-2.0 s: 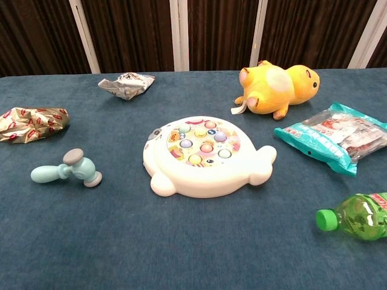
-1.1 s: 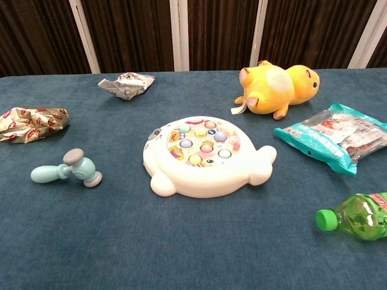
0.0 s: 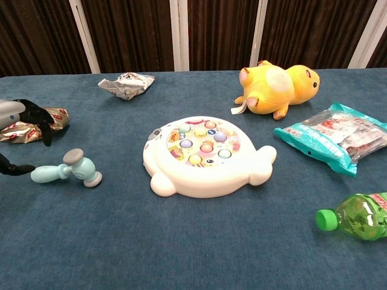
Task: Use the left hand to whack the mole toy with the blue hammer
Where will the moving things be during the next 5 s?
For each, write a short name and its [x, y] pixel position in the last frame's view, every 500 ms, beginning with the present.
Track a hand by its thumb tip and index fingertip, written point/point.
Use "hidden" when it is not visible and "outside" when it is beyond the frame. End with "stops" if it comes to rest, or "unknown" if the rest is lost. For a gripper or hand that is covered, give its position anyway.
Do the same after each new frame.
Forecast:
light blue toy hammer: [70, 170] [70, 170] [70, 170] [70, 170] [70, 170] [70, 167] [72, 160] [81, 148] [95, 120] [117, 98] [145, 97]
left robot hand: [34, 168]/[48, 144] [62, 170]/[70, 152] [66, 175]/[74, 154] [70, 176]/[77, 156] [73, 177]/[77, 158] [73, 174]/[74, 157] [76, 166]/[73, 155] [85, 154]/[81, 143] [99, 128]/[94, 115] [122, 105]/[120, 93] [151, 104]/[149, 93]

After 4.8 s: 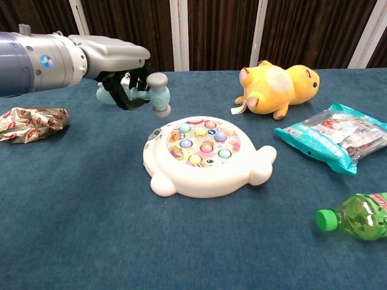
light blue toy hammer: [138, 95] [155, 101] [160, 108] [166, 113] [177, 110] [179, 115] [179, 114] [150, 104] [88, 127] [64, 157] [72, 169]
left robot hand: [144, 101]/[142, 90] [162, 107]/[160, 97] [167, 114]/[164, 104] [173, 119]/[170, 109] [184, 116]/[180, 105] [186, 121]/[183, 110] [186, 120]/[182, 109] [158, 111]/[153, 100] [98, 134]/[89, 122] [74, 163]/[64, 151] [80, 175]/[72, 163]

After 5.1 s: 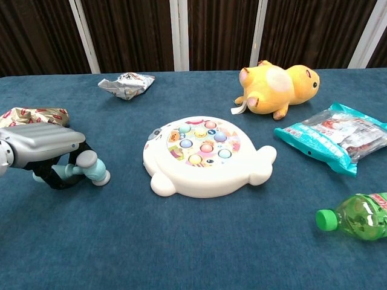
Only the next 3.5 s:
light blue toy hammer: [74, 170] [74, 172] [70, 172] [69, 170] [70, 166] [71, 163] stops
left robot hand: [82, 176]/[74, 165] [80, 179]/[74, 166] [70, 183]/[82, 164] [70, 181]/[88, 155] [74, 174]/[90, 145] [74, 167]/[89, 139] [69, 161]/[86, 130] [62, 156]/[82, 122]

